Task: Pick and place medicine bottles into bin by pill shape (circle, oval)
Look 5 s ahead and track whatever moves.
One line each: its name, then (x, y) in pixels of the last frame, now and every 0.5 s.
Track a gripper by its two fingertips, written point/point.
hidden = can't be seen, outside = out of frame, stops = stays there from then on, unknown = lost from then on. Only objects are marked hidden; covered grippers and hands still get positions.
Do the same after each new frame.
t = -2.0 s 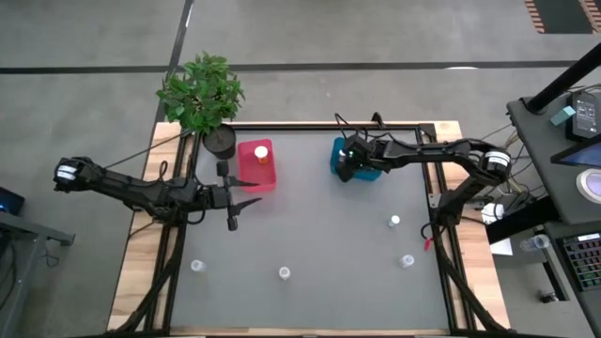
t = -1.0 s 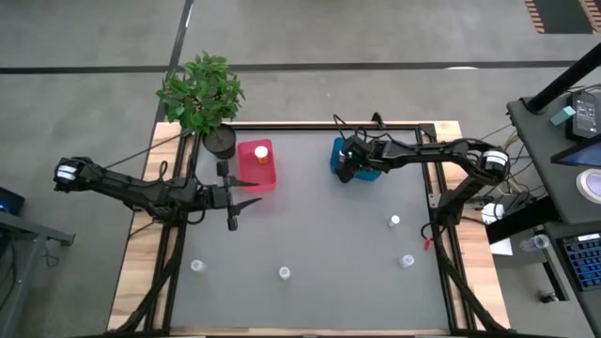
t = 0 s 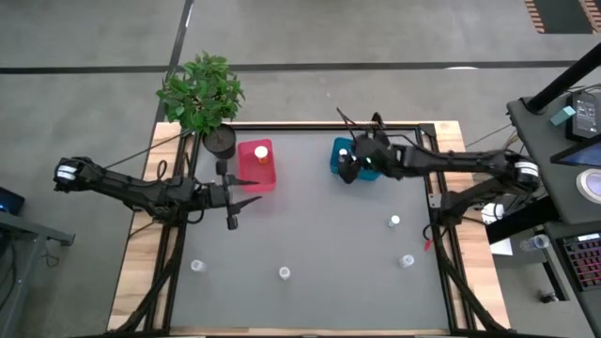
robot's left gripper: (259, 184)/(261, 195) (267, 190)/(268, 201) (276, 199)/(278, 210) (278, 224)/(280, 231) (222, 277)/(231, 281) (195, 267)/(205, 271) (191, 261)/(201, 265) (186, 261)/(202, 268) (185, 263)/(200, 270) (189, 264)/(199, 269) (193, 266)/(199, 270)
robot's right gripper: (343, 155)/(351, 147) (340, 182)/(344, 171) (333, 193)/(335, 181) (340, 188)/(342, 176) (345, 185)/(347, 172) stops

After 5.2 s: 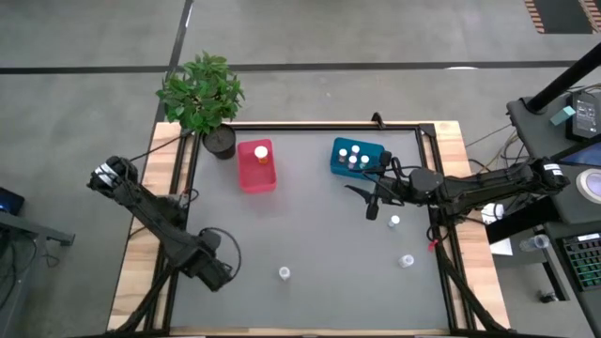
robot's left gripper: (200, 266)/(207, 270) (234, 245)/(240, 250) (253, 188)/(258, 193) (252, 159)/(257, 164) (249, 160)/(253, 164) (247, 159)/(251, 164) (245, 154)/(249, 159) (247, 155)/(251, 159) (248, 157)/(253, 162) (246, 159)/(251, 164) (245, 160)/(249, 165)

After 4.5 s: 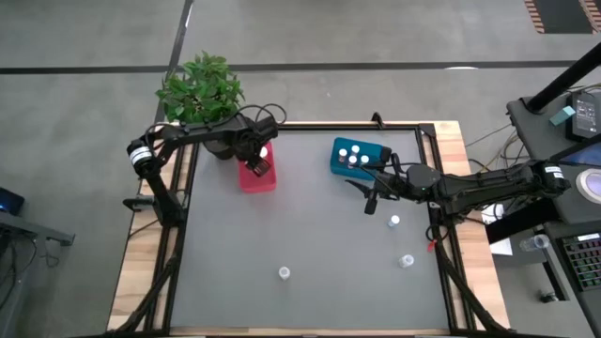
robot's left gripper: (246, 159)/(251, 164) (245, 160)/(249, 165) (244, 158)/(252, 166) (252, 156)/(259, 166) (279, 181)/(281, 195) (276, 179)/(277, 195) (267, 175)/(269, 191) stops
robot's right gripper: (346, 178)/(349, 166) (346, 178)/(349, 166) (346, 178)/(349, 166) (346, 178)/(349, 166) (346, 181)/(349, 170) (349, 184)/(352, 174) (359, 198)/(366, 191) (382, 215)/(390, 209) (395, 220)/(404, 215) (389, 222)/(398, 217) (391, 221)/(396, 218)

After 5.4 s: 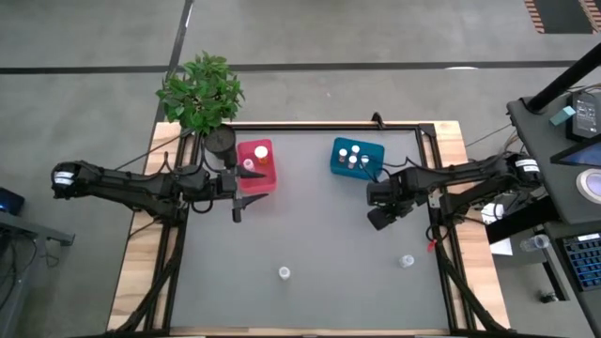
robot's right gripper: (389, 220)/(394, 217) (374, 191)/(379, 189) (374, 170)/(378, 166) (374, 155)/(377, 151) (372, 153)/(374, 149) (370, 152)/(372, 147) (371, 153)/(373, 149) (371, 154)/(374, 148) (372, 153)/(376, 145) (359, 153)/(364, 145) (340, 173)/(342, 164)

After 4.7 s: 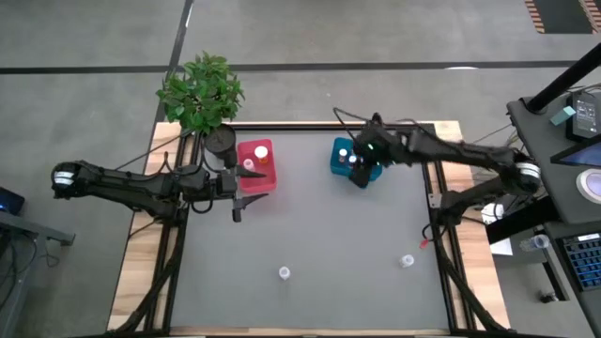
robot's left gripper: (266, 177)/(268, 193) (266, 178)/(268, 193) (278, 195)/(279, 209) (290, 220)/(290, 234) (288, 236)/(289, 251) (277, 265)/(277, 281) (282, 265)/(283, 280) (284, 263)/(284, 278) (287, 266)/(287, 280) (287, 268)/(287, 275) (283, 219)/(284, 227)
robot's right gripper: (352, 163)/(356, 155) (342, 177)/(345, 167) (348, 182)/(349, 171) (353, 187)/(354, 175) (370, 186)/(372, 173) (375, 186)/(376, 174) stops

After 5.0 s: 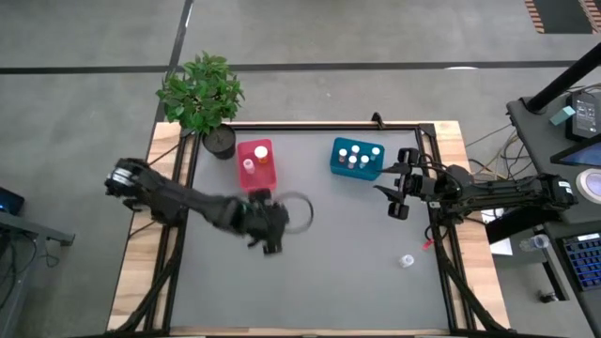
robot's left gripper: (283, 219)/(284, 227) (259, 163)/(265, 168) (260, 162)/(265, 166) (262, 163)/(268, 168) (260, 162)/(268, 167) (262, 153)/(269, 159) (283, 180)/(287, 191) (285, 196)/(286, 208) stops
robot's right gripper: (374, 183)/(376, 171) (373, 180)/(375, 168) (372, 179)/(374, 167) (372, 179)/(374, 167) (372, 179)/(374, 167) (372, 179)/(374, 167) (370, 177)/(372, 165) (365, 185)/(365, 176) (364, 218)/(365, 212) (410, 254)/(419, 248) (405, 265)/(418, 255)

